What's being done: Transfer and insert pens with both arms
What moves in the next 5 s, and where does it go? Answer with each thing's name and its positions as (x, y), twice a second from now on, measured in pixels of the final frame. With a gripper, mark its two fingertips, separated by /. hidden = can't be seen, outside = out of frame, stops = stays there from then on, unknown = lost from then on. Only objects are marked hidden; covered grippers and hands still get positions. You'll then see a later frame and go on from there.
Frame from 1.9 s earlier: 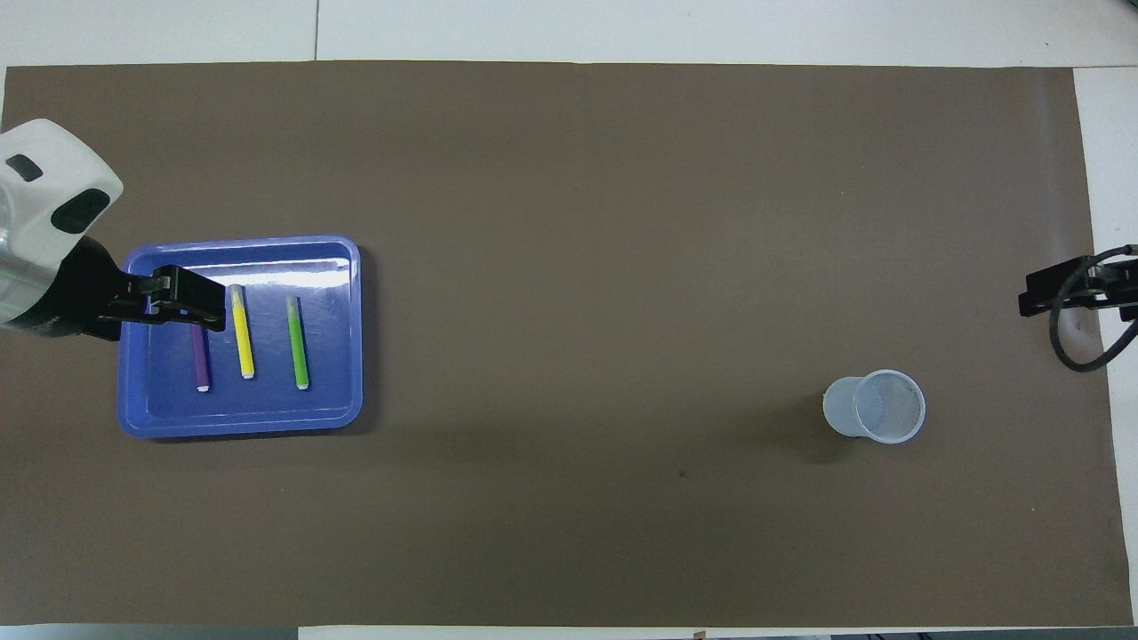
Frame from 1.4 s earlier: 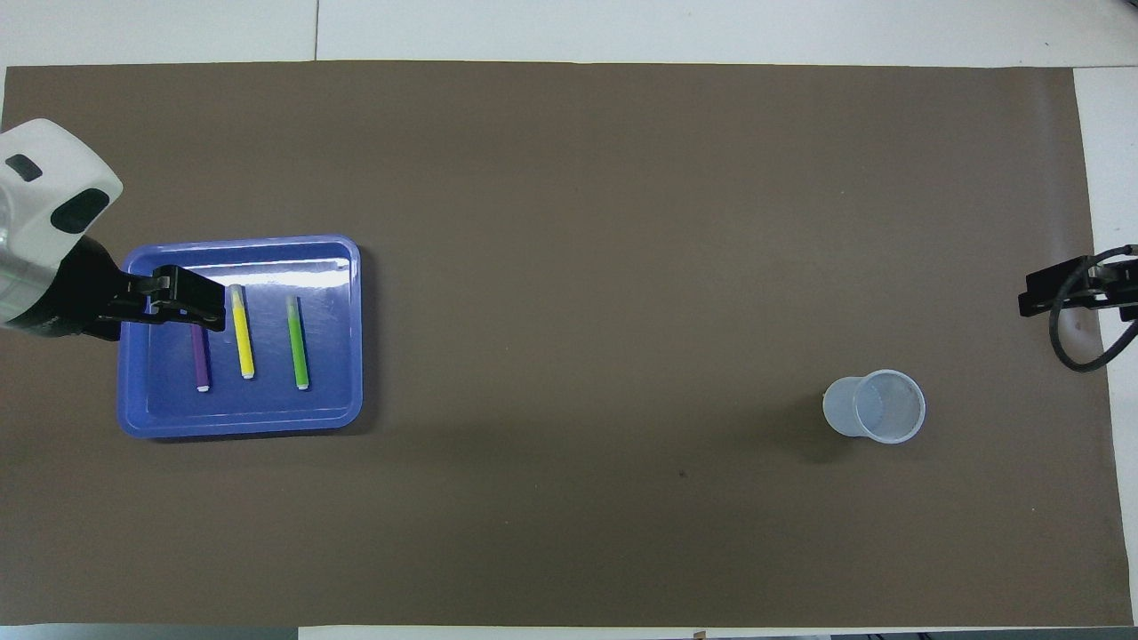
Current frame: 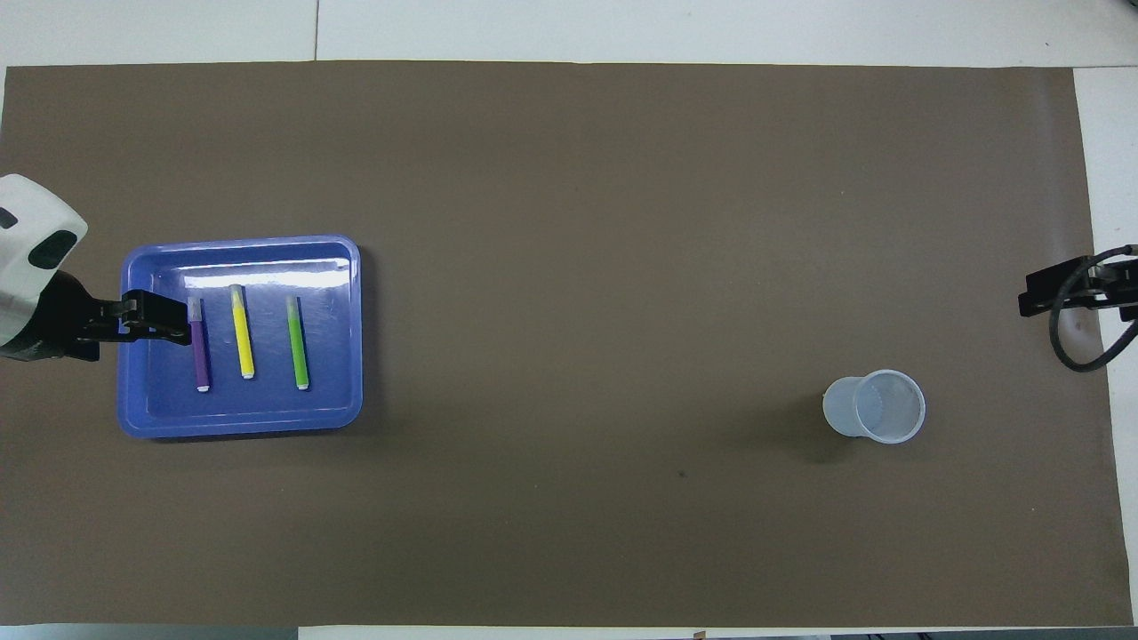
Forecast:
purple pen: (199, 345) (199, 345) (199, 345) (199, 345) (199, 345) (199, 345) (198, 344) (183, 334) (180, 311) (260, 312) (344, 334)
robot's left gripper: (182, 334)/(95, 349) (167, 338)/(92, 346) (205, 329)/(139, 335) (213, 333)/(160, 334) (220, 332)/(174, 334) (212, 330)/(187, 331) (205, 329)/(193, 330) (193, 320)/(181, 320) (183, 296)/(170, 298) (270, 295)/(257, 302) (378, 322)/(368, 334)

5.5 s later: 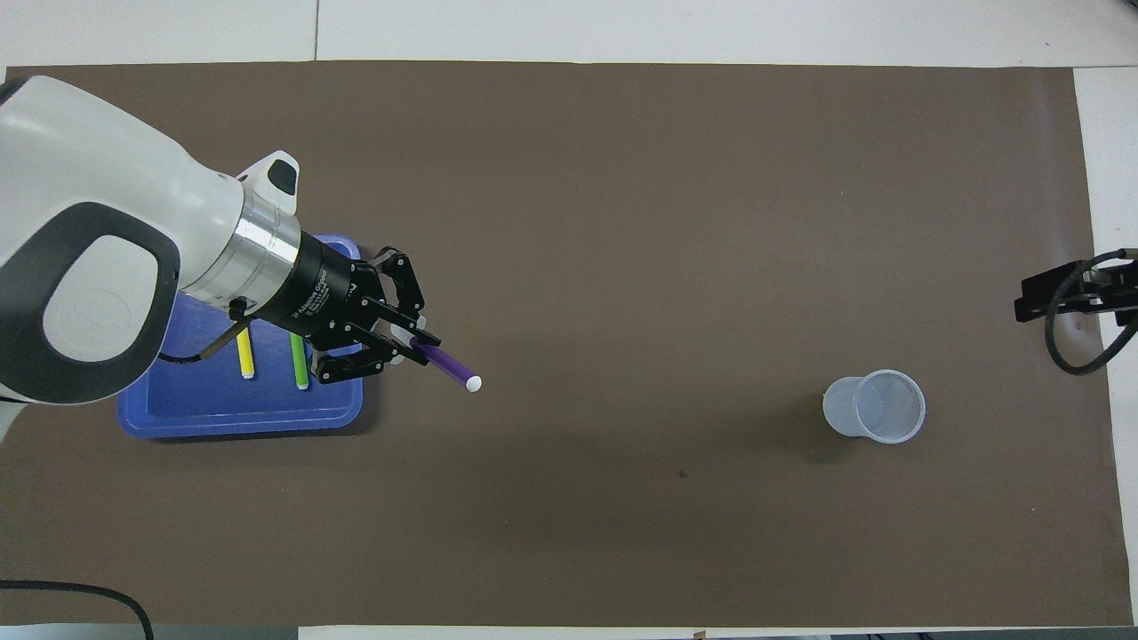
purple pen: (434, 357) (576, 373) (621, 367) (628, 360) (628, 353) (628, 349) (628, 345) (645, 354) (818, 356) (903, 363) (907, 381)
robot's left gripper: (468, 347)/(462, 362) (567, 363)/(565, 380) (614, 362)/(616, 378) (617, 353)/(621, 368) (617, 349)/(621, 364) (616, 346)/(621, 362) (615, 343)/(619, 358) (612, 330)/(622, 365) (590, 301)/(617, 385) (556, 304)/(574, 387) (481, 320)/(476, 400)
robot's right gripper: (1062, 311)/(977, 310) (905, 312)/(841, 301) (762, 336)/(691, 318) (702, 357)/(637, 339) (687, 356)/(636, 343) (675, 334)/(634, 322) (661, 323)/(646, 319) (668, 330)/(654, 327) (843, 326)/(830, 330) (921, 338)/(908, 344) (916, 354)/(904, 359)

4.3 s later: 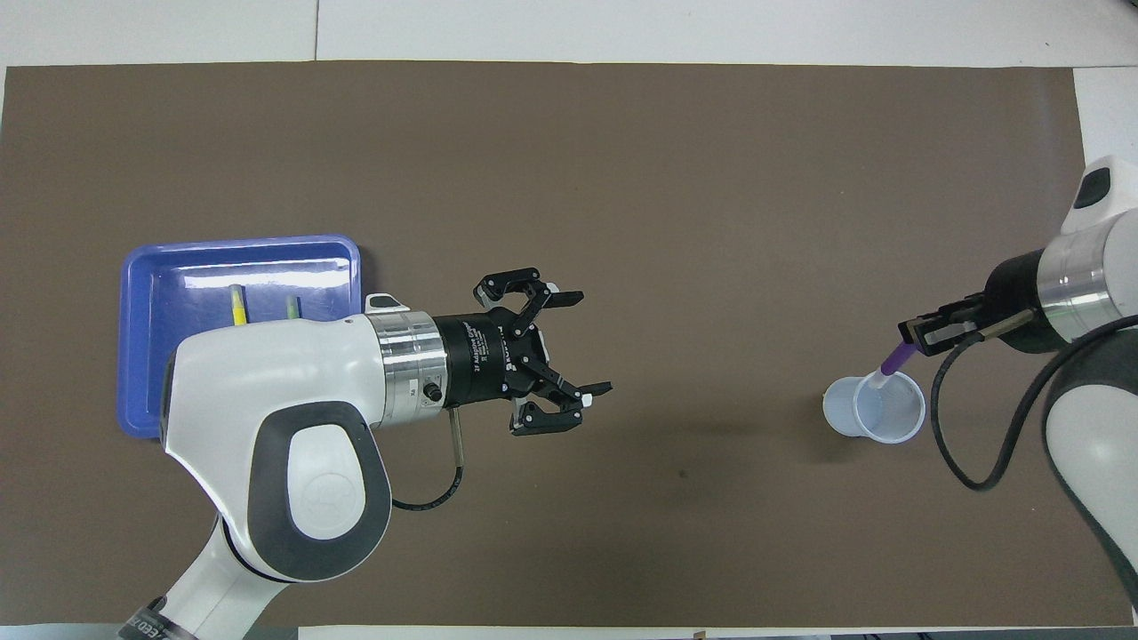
purple pen: (902, 356) (906, 374) (900, 386) (879, 393) stops
yellow pen: (242, 332) hidden hidden hidden (242, 332) (242, 332) (242, 332) (243, 332) (239, 327) (230, 310) (316, 313)
robot's left gripper: (579, 298)/(606, 380) (504, 313)/(509, 393) (438, 323)/(413, 397) (341, 331)/(282, 378) (236, 336)/(165, 349) (262, 337)/(201, 338) (267, 338)/(223, 338) (254, 335)/(237, 335) (243, 332)/(231, 332) (229, 312)/(217, 315) (330, 306)/(320, 316)
robot's right gripper: (919, 325)/(905, 331) (914, 349)/(902, 354) (921, 364)/(909, 368) (930, 362)/(892, 376) (926, 327)/(865, 348) (820, 345)/(765, 331) (784, 330)/(736, 305) (761, 331)/(714, 300) (734, 336)/(690, 310) (681, 347)/(628, 322) (677, 345)/(625, 320)

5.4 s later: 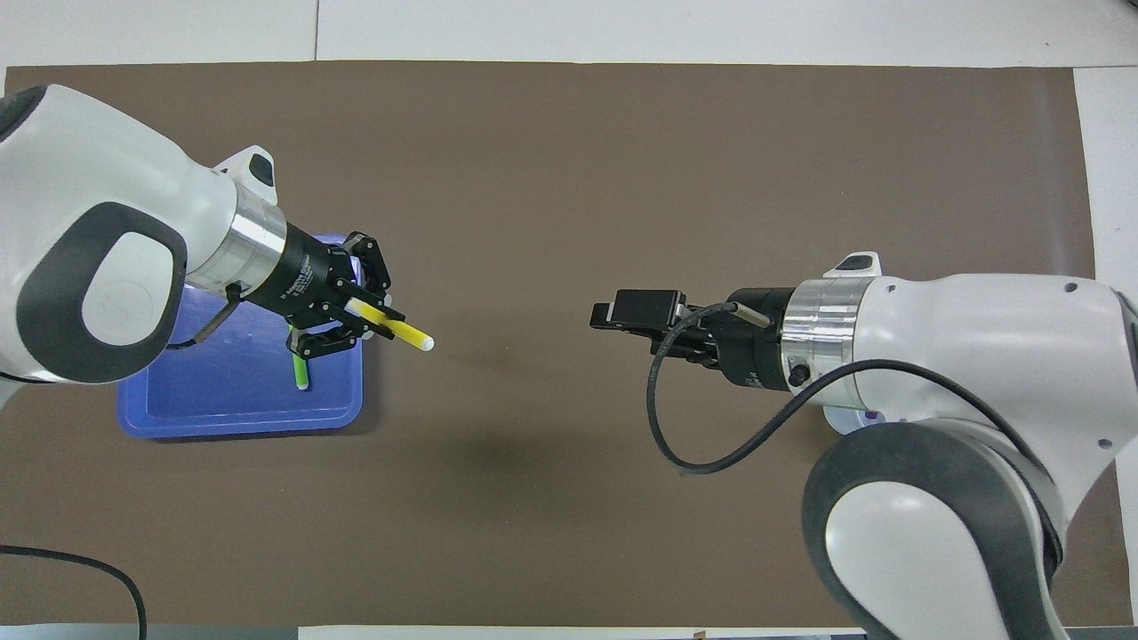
yellow pen: (386, 324) (490, 334) (521, 338) (525, 335) (526, 332) (528, 331) (538, 331) (691, 345) (866, 355) (896, 374) (888, 383)
robot's left gripper: (429, 319)/(423, 333) (501, 328)/(499, 343) (536, 328)/(535, 343) (536, 327)/(535, 341) (536, 326)/(535, 340) (534, 323)/(533, 338) (528, 290)/(527, 348) (474, 280)/(463, 361) (396, 294)/(352, 359) (338, 324)/(267, 343) (320, 340)/(254, 342)
robot's right gripper: (634, 348)/(579, 322) (591, 348)/(539, 324) (572, 344)/(527, 325) (562, 340)/(533, 328) (566, 335)/(539, 323) (560, 330)/(549, 324) (586, 328)/(575, 323) (795, 345)/(782, 348) (926, 333)/(913, 340) (916, 359)/(904, 366) (904, 363)/(892, 369)

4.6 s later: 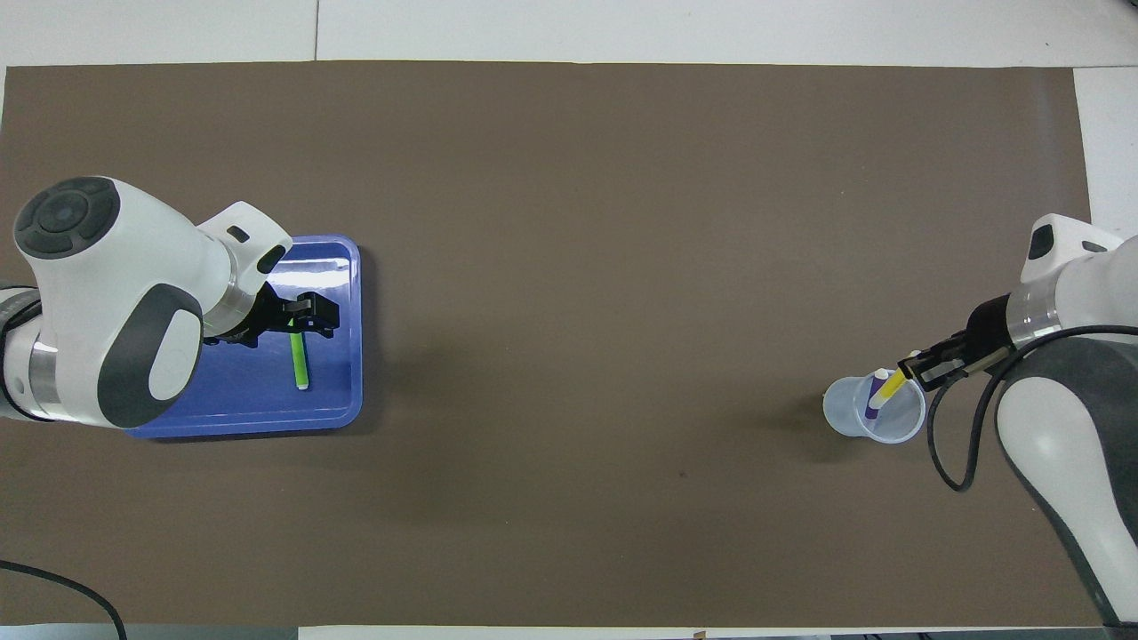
green pen: (297, 343) (297, 343) (297, 343) (297, 343) (296, 341) (298, 329) (329, 319) (410, 328) (493, 338) (540, 338) (555, 341)
robot's left gripper: (327, 328)/(257, 338) (323, 342)/(260, 345) (329, 345)/(283, 347) (314, 340)/(285, 341) (304, 337)/(293, 337) (287, 326)/(275, 328) (357, 308)/(347, 319) (457, 326)/(453, 341) (528, 330)/(527, 345) (539, 329)/(539, 344) (554, 326)/(554, 341)
robot's right gripper: (914, 361)/(902, 368) (903, 365)/(890, 372) (936, 339)/(877, 373) (835, 359)/(772, 361) (781, 351)/(735, 328) (758, 355)/(711, 334) (705, 355)/(660, 330) (675, 360)/(626, 335) (629, 366)/(576, 338) (619, 363)/(569, 343) (616, 343)/(575, 325)

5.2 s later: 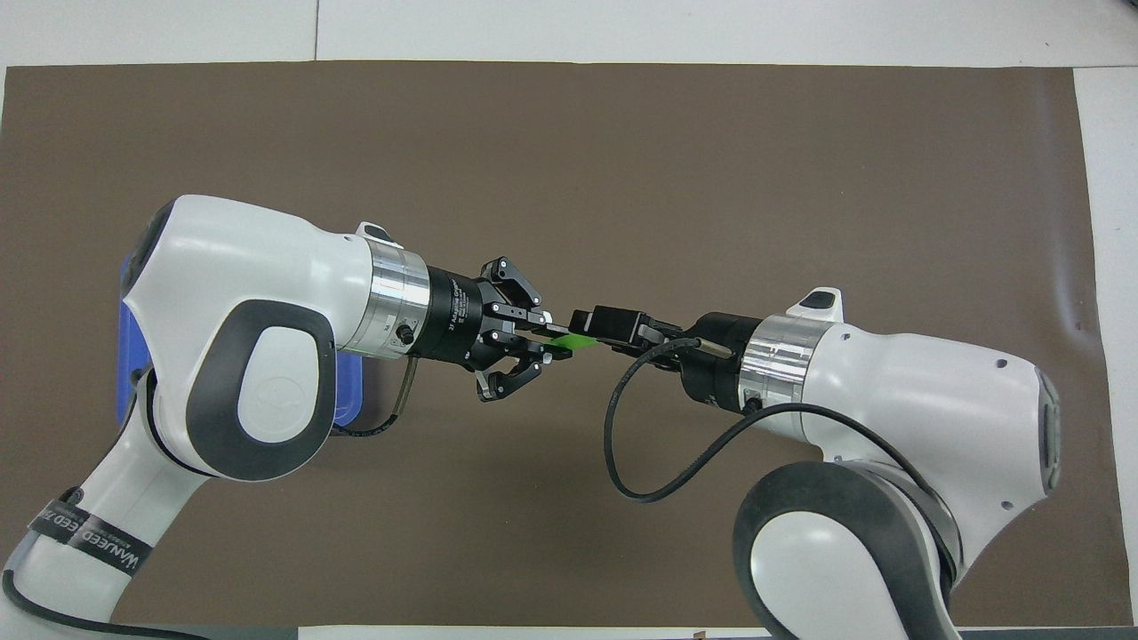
green pen: (564, 343) (576, 352) (576, 350) (575, 349) (574, 348) (576, 348) (651, 365) (825, 358) (895, 368) (884, 387) (871, 395)
robot's left gripper: (564, 333)/(564, 349) (577, 343)/(577, 358) (577, 342)/(577, 357) (576, 340)/(576, 356) (576, 339)/(576, 355) (575, 339)/(575, 355) (564, 292)/(568, 364) (536, 274)/(539, 361) (500, 254)/(504, 340) (505, 249)/(496, 336) (395, 241)/(358, 315)
robot's right gripper: (613, 339)/(575, 321) (608, 338)/(573, 321) (602, 345)/(567, 330) (596, 347)/(568, 335) (597, 345)/(570, 334) (591, 344)/(580, 339) (639, 357)/(628, 354) (867, 330)/(854, 336) (904, 350)/(893, 356) (894, 374)/(882, 379) (931, 353)/(887, 376)

